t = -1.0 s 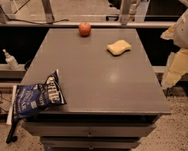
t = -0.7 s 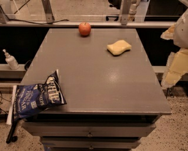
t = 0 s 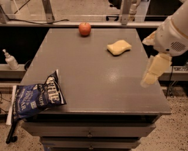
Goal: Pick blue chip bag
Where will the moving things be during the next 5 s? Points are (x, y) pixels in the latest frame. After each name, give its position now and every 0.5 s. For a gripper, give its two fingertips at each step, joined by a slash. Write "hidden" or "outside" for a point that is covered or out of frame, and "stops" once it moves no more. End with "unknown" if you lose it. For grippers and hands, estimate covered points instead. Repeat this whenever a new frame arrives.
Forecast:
blue chip bag: (36, 97) (36, 97) (36, 97) (36, 97) (36, 97) (36, 97) (33, 96) (29, 95) (25, 96) (25, 90) (26, 68)
robot gripper: (143, 86)/(143, 42) (109, 86)/(114, 45) (84, 90)/(93, 48) (70, 94)/(82, 52) (68, 98)/(79, 57) (60, 106)/(73, 66) (48, 109)/(63, 75) (38, 107)/(52, 82) (38, 101)/(45, 90) (38, 91)/(42, 85) (41, 69)/(45, 63)

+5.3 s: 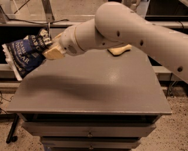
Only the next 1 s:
blue chip bag: (27, 53) (29, 36) (29, 33)
robot gripper: (43, 54)/(46, 49) (44, 37)/(47, 33) (44, 35)/(47, 31)

